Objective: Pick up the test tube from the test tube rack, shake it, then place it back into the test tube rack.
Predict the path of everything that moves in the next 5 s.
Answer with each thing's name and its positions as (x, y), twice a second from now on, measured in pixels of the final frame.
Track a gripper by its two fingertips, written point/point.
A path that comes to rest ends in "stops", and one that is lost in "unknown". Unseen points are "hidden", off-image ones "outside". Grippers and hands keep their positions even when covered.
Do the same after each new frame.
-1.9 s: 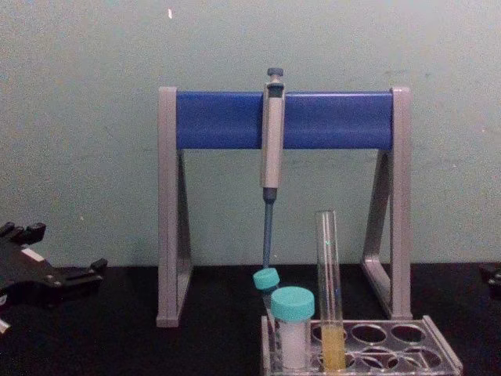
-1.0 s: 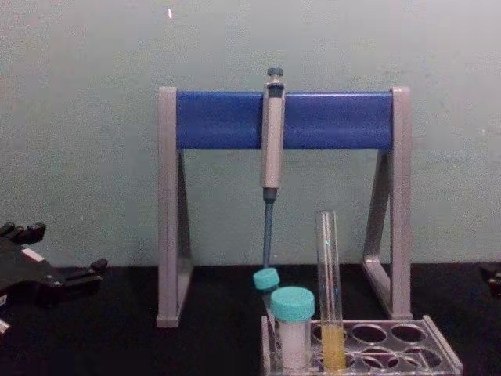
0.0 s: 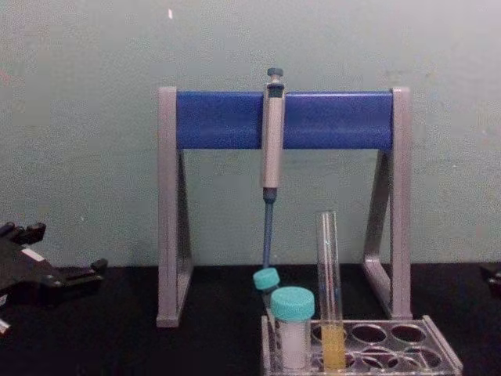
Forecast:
robot's right gripper: (487, 269)/outside (480, 281)/outside (415, 293)/(473, 264) (345, 300)/(400, 270) (306, 279)/(360, 257) (290, 274)/(341, 253) (286, 274)/(338, 254) (293, 271)/(332, 256) (308, 266)/(323, 260) (309, 266)/(322, 261) (310, 257)/(323, 252)

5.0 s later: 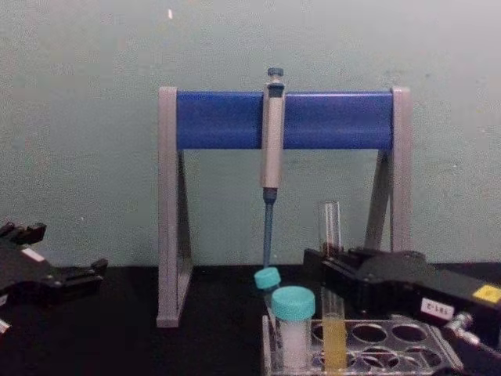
glass test tube with yellow liquid: (333, 291) (343, 287) (344, 247) (349, 214) (357, 186) (357, 182) (355, 182) (353, 183) (378, 180) (401, 196) (401, 203)
robot's right gripper: (310, 257)/(323, 252) (322, 253)/(334, 247) (321, 213)/(333, 208) (330, 145)/(342, 141) (334, 136)/(347, 132) (378, 140)/(391, 136) (343, 162)/(355, 158) (336, 137)/(348, 133) (354, 133)/(367, 130) (394, 143)/(407, 140) (349, 162)/(362, 158)

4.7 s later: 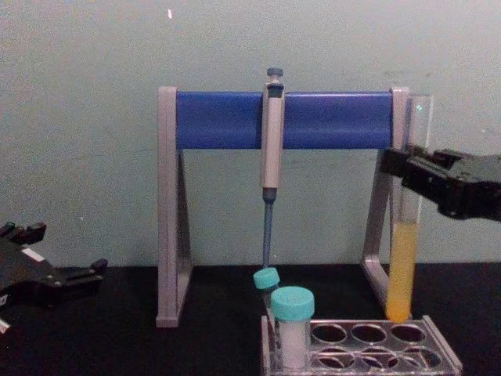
glass test tube with yellow liquid: (409, 208) (395, 201) (381, 194) (377, 188) (413, 190) (388, 223) (381, 212) (374, 200) stops
robot's right gripper: (390, 156)/(402, 152) (334, 150)/(346, 146) (347, 141)/(360, 138) (354, 141)/(366, 138) (394, 142)/(407, 139) (368, 168)/(381, 164) (334, 151)/(347, 148) (356, 149)/(368, 146) stops

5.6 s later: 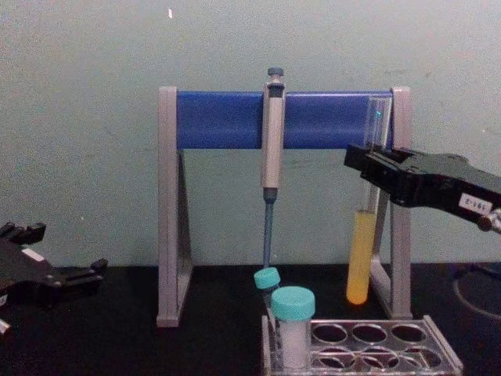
glass test tube with yellow liquid: (369, 201) (352, 215) (348, 230) (345, 247) (340, 267) (338, 283) (337, 295) (331, 296) stops
robot's right gripper: (352, 152)/(364, 149) (333, 164)/(344, 160) (327, 176)/(338, 172) (324, 196)/(335, 191) (319, 219)/(330, 214) (317, 245)/(328, 239) (315, 267)/(327, 260) (316, 268)/(328, 262) (303, 272)/(334, 255) (295, 278)/(344, 251) (296, 248)/(345, 221)

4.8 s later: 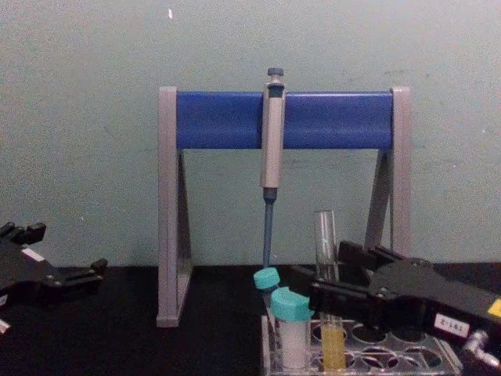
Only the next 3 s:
robot's right gripper: (295, 276)/(343, 249) (334, 180)/(389, 158) (439, 204)/outside (471, 287)/outside (477, 334)/outside stops

